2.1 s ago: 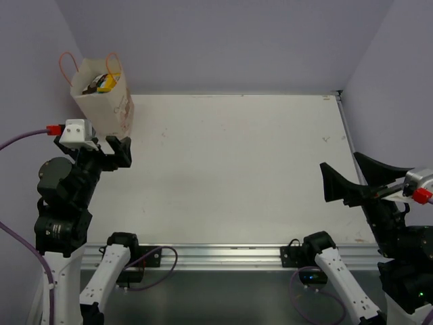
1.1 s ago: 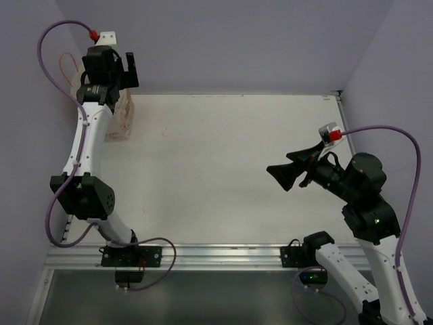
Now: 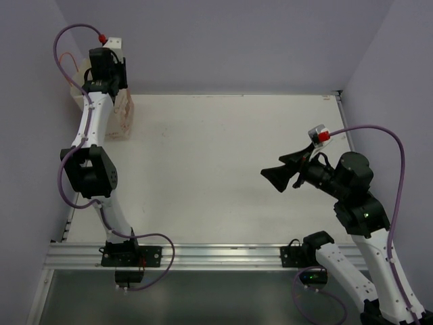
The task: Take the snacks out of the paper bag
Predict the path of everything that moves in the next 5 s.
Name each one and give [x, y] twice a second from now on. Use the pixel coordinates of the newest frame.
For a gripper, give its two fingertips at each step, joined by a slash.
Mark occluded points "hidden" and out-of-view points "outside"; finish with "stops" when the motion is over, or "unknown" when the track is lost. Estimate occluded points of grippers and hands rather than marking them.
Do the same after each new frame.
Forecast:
paper bag with orange handles: [105, 98] [109, 100] [126, 108] [175, 140] [182, 143] [183, 143] [183, 143] [183, 143] [183, 143] [184, 142] [189, 144]
brown snack bar: hidden hidden hidden hidden hidden [177, 125] [177, 125] [177, 125] [177, 125] [180, 125] [190, 129]
yellow snack bar: hidden hidden hidden hidden [193, 130] [193, 130] [193, 130] [193, 130] [193, 130] [195, 132] [202, 141]
teal snack pouch: hidden hidden hidden [177, 135] [181, 137] [181, 137] [181, 137] [181, 137] [181, 137] [184, 138] [190, 144]
robot's left gripper: [116, 79]/[123, 80] [125, 81]/[125, 81] [148, 100]/[148, 100] [198, 129]/[198, 129] [190, 124]/[211, 131] [152, 103]/[180, 107] [138, 124]/[160, 124] [149, 123]/[162, 124] [158, 125]/[159, 125] [158, 123]/[158, 123] [171, 118]/[171, 118]
robot's right gripper: [262, 170]/[279, 157] [263, 170]/[280, 157] [266, 171]/[284, 157] [274, 173]/[294, 158] [276, 173]/[297, 158] [276, 173]/[297, 158] [276, 173]/[297, 158] [277, 174]/[298, 159] [275, 175]/[296, 159] [263, 164]/[281, 147] [223, 155]/[240, 136]

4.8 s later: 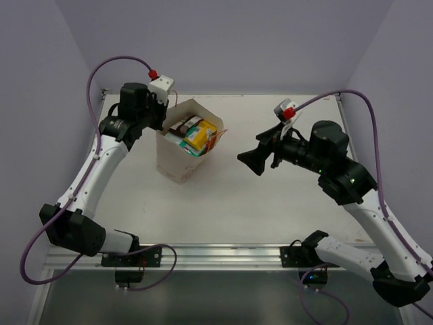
paper bag with orange handles: [187, 141] [191, 150] [193, 153] stops
brown snack bar: [185, 125] [199, 139] [197, 143] [196, 145] [197, 145] [201, 145] [210, 141] hidden [263, 141] hidden [263, 141]
yellow snack bar: [200, 135] [206, 154] [207, 161] [208, 166] [209, 167] [207, 167] [205, 165] [204, 164] [203, 163] [203, 163] [202, 168]
teal snack pouch: [189, 139] [192, 153] [191, 157] stops
robot's left gripper: [165, 116]/[165, 116] [179, 124]/[179, 124] [180, 126]/[180, 126] [180, 128]/[180, 128] stops
robot's right gripper: [238, 155]/[255, 137] [204, 158]/[218, 138] [193, 154]/[206, 139] [185, 155]/[199, 141] [182, 160]/[198, 142] [192, 153]/[199, 146] [205, 141]/[206, 141] [259, 98]/[259, 98] [246, 134]/[254, 130] [218, 123]/[239, 110] [183, 175]/[202, 162]

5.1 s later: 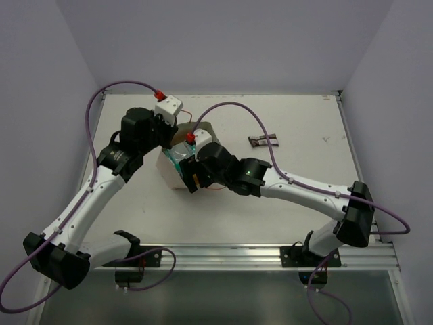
yellow snack bar: [202, 169] hidden [217, 154] [242, 121] hidden [268, 165] [268, 165] hidden hidden hidden [268, 165]
teal snack pouch: [189, 158] [189, 158] [189, 158] [191, 156] [190, 156] [192, 157] [195, 159] [194, 159] [194, 158] [197, 157] [207, 154]
robot's left gripper: [177, 128]/[177, 128] [178, 130]/[178, 130] [177, 129]/[177, 129] [175, 130]/[175, 130] [174, 130]/[174, 130] [175, 130]/[175, 130] [176, 133]/[176, 133] [177, 136]/[177, 136] [176, 137]/[176, 137] [174, 137]/[174, 137] [169, 136]/[169, 136]
robot's right gripper: [185, 180]/[203, 168] [193, 172]/[197, 170] [201, 157]/[202, 157] [267, 113]/[268, 112] [265, 156]/[268, 156] [221, 140]/[241, 128] [186, 153]/[207, 145] [186, 157]/[210, 161] [195, 155]/[196, 155] [195, 153]/[195, 153] [203, 130]/[203, 130]

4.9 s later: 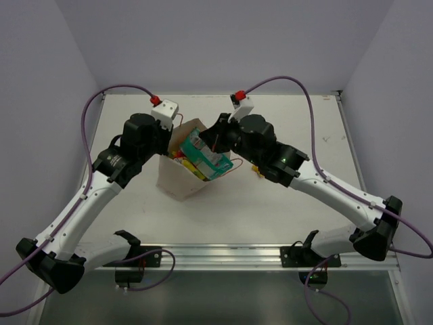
teal snack pouch: [206, 154] [209, 152] [210, 151] [208, 153] [219, 142] [254, 111] [304, 123] [312, 149] stops
orange Fox's candy bag: [195, 158] [195, 158] [195, 158] [195, 158] [195, 157] [195, 156] [194, 156] [194, 156] [196, 156] [196, 160] [199, 166]
robot's left gripper: [169, 136]/[169, 136] [169, 136]/[169, 136] [169, 136]/[169, 136] [169, 136]/[169, 136] [169, 136]/[169, 136] [168, 136]/[168, 136] [168, 136]/[168, 136] [170, 136]/[170, 136] [175, 126]/[175, 126] [178, 132]/[178, 132] [182, 139]/[182, 139]
robot's right gripper: [200, 134]/[201, 134] [199, 138]/[215, 134] [207, 144]/[225, 136] [205, 151]/[213, 146] [206, 149]/[206, 149] [253, 110]/[253, 110] [310, 117]/[310, 117] [301, 117]/[320, 127] [209, 134]/[227, 127] [187, 163]/[206, 154] [182, 151]/[206, 151]

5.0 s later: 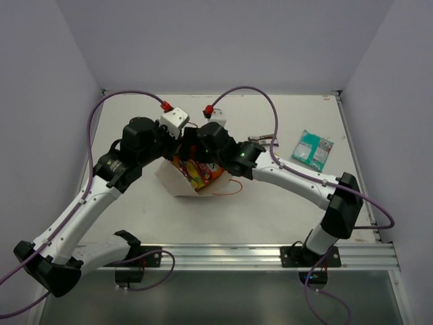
orange Fox's candy bag: [200, 167] [200, 166] [206, 160] [224, 133] [258, 124] [240, 154] [235, 153] stops
green and yellow candy bag: hidden hidden [195, 161] [196, 162] [195, 163] [192, 164] [190, 164] [190, 168] [192, 173] stops
green and yellow candy bag: hidden hidden [189, 167] [191, 168] [190, 168] [186, 169] [184, 168] [185, 172] stops
plain orange snack pouch: hidden hidden [197, 160] [198, 160] [197, 161] [194, 162] [191, 163] [191, 167] [191, 171] stops
robot's left gripper: [182, 140]/[182, 140] [181, 138]/[181, 138] [178, 138]/[178, 138] [175, 137]/[175, 137] [172, 137]/[172, 137] [167, 139]/[167, 139] [173, 126]/[173, 126] [173, 141]/[173, 141] stops
robot's right gripper: [181, 151]/[205, 151] [191, 157]/[202, 158] [203, 155]/[204, 155] [221, 126]/[221, 126] [256, 115]/[256, 115] [228, 139]/[243, 132] [188, 153]/[200, 139] [181, 172]/[192, 163] [177, 167]/[187, 158] [179, 167]/[190, 158] [181, 162]/[188, 157]

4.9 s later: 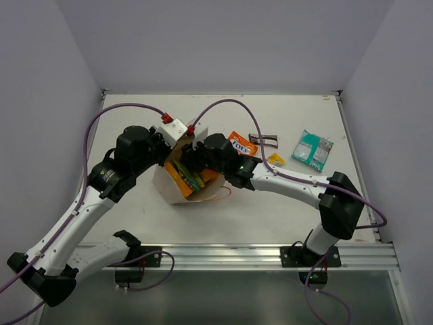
paper bag with orange handles: [189, 169] [189, 169] [190, 170] [181, 167] [174, 164] [173, 161] [180, 163] [181, 163] [181, 163] [179, 163] [172, 160]
green and yellow candy bag: [192, 172] [192, 172] [197, 166] [233, 115] [273, 95] [284, 123] [287, 126] stops
green and yellow candy bag: [186, 175] [186, 175] [187, 175] [184, 170] [178, 166] [178, 164] [184, 164] [187, 165] [189, 167] [190, 143] [237, 117]
plain orange snack pouch: [191, 171] [191, 171] [193, 171] [186, 166] [179, 162] [180, 160] [186, 159] [188, 160] [186, 161] [184, 161] [177, 158]
robot's left gripper: [171, 141]/[171, 141] [170, 142]/[170, 142] [169, 141]/[169, 141] [160, 134]/[160, 134] [149, 131]/[149, 131] [157, 130]/[157, 130] [163, 132]/[163, 132] [163, 134]/[163, 134] [164, 136]/[164, 136] [158, 134]/[158, 134] [145, 127]/[145, 127]
robot's right gripper: [181, 160]/[188, 154] [183, 164]/[189, 160] [190, 158]/[191, 157] [231, 105]/[232, 104] [283, 80]/[283, 80] [282, 103]/[299, 108] [216, 126]/[233, 115] [175, 161]/[189, 150] [176, 158]/[180, 155] [186, 138]/[186, 137] [257, 94]/[257, 94]

